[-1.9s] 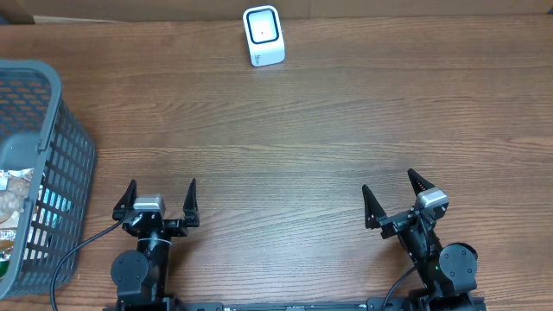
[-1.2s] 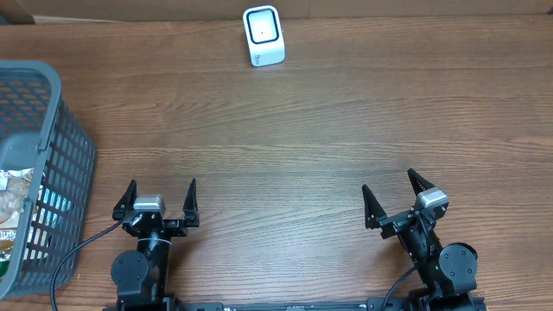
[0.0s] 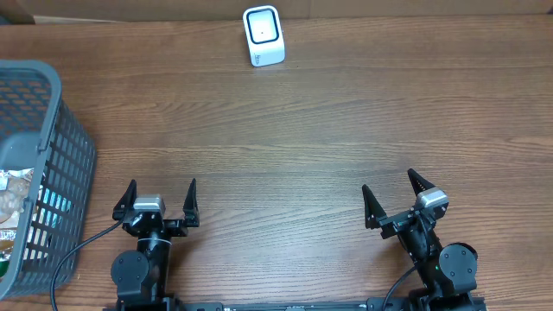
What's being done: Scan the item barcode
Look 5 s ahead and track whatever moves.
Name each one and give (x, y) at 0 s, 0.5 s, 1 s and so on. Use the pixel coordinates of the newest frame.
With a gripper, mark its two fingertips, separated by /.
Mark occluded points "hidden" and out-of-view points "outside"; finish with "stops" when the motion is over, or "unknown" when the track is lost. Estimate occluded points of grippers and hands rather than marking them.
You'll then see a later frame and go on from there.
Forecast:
robot's left gripper: (138, 183)/(185, 182) (141, 184)/(185, 180) (145, 184)/(186, 180) (147, 184)/(189, 180) (149, 183)/(190, 181) (141, 176)/(186, 176) (138, 144)/(185, 142) (132, 108)/(181, 105) (138, 117)/(187, 116) (92, 121)/(144, 104) outside/(1, 142)

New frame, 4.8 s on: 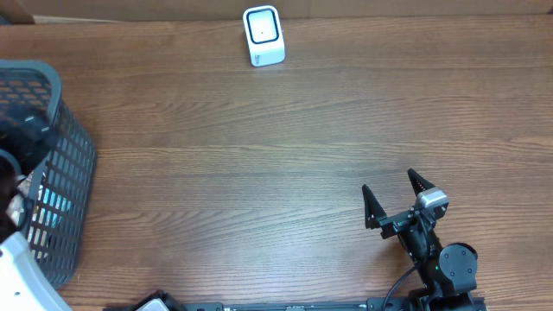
beige and brown snack pouch: (16, 207) (16, 207) (16, 207) (16, 207) (16, 207) (16, 207) (18, 206) (20, 204) (20, 199) (21, 194) (21, 192)
robot's left gripper: outside/(36, 122) outside outside outside outside outside outside/(16, 194) (2, 207)/(8, 202) outside outside outside/(16, 184)

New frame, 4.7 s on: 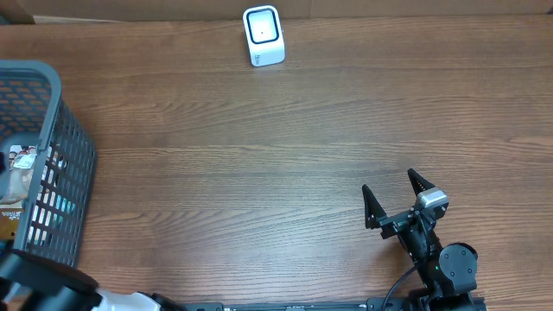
beige and brown snack pouch: (21, 192) (22, 189) (25, 182) (27, 177) (26, 178) (27, 181) (13, 162) (6, 140) (24, 104) (170, 114) (253, 168)
robot's left gripper: outside outside/(10, 188) (3, 214)/(25, 186) (6, 207)/(19, 191) (6, 203)/(17, 191) (14, 199)/(15, 199) outside outside outside (130, 118)/(131, 118) (221, 156)/(221, 156)

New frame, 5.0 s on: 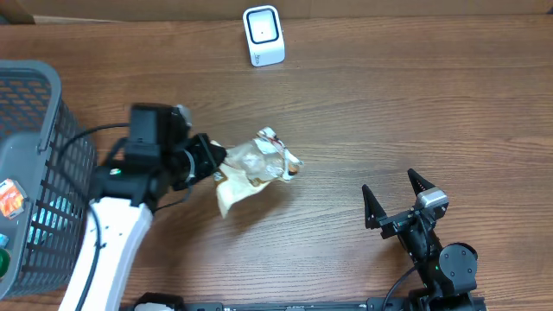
beige and brown snack pouch: (253, 168) (275, 170) (299, 167) (314, 163) (315, 165) (315, 166) stops
robot's left gripper: (221, 156)/(221, 156) (250, 172)/(250, 172) (265, 161)/(265, 161) (278, 175)/(293, 165) (281, 162)/(307, 155) (255, 150)/(278, 151) (255, 153)/(266, 154) (289, 172)/(292, 172) (275, 148)/(280, 148) (196, 79)/(249, 81) (10, 101)/(72, 65)

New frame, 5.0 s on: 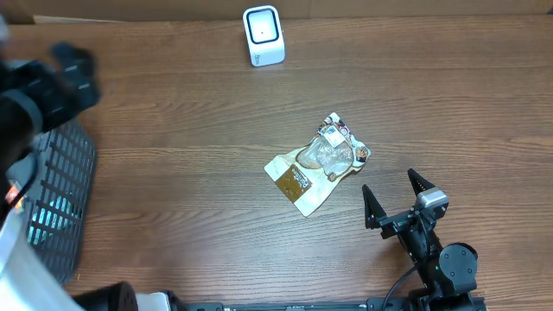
teal packet: (48, 216) (48, 216) (48, 216) (48, 216) (53, 219) hidden hidden hidden hidden (147, 106) (225, 169)
robot's left gripper: (10, 101)/(72, 65) outside outside/(7, 163) (26, 227)/(47, 185) (51, 237)/(70, 198) (60, 237)/(75, 205) (68, 224)/(68, 223) (48, 206)/(48, 205) outside (186, 129)/(186, 129) (245, 186)/(245, 186)

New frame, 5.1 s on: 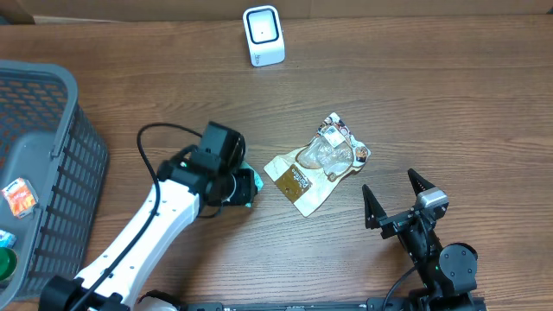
teal packet: (241, 181) (245, 193) stops
robot's left gripper: (247, 192)/(247, 192) (231, 185)/(264, 181) (217, 159)/(253, 155) (97, 121)/(150, 98) outside/(5, 139) outside/(20, 149) (12, 197)/(40, 168) (17, 207)/(45, 183) (8, 210)/(34, 188) (26, 208)/(29, 206) (24, 202)/(24, 202)

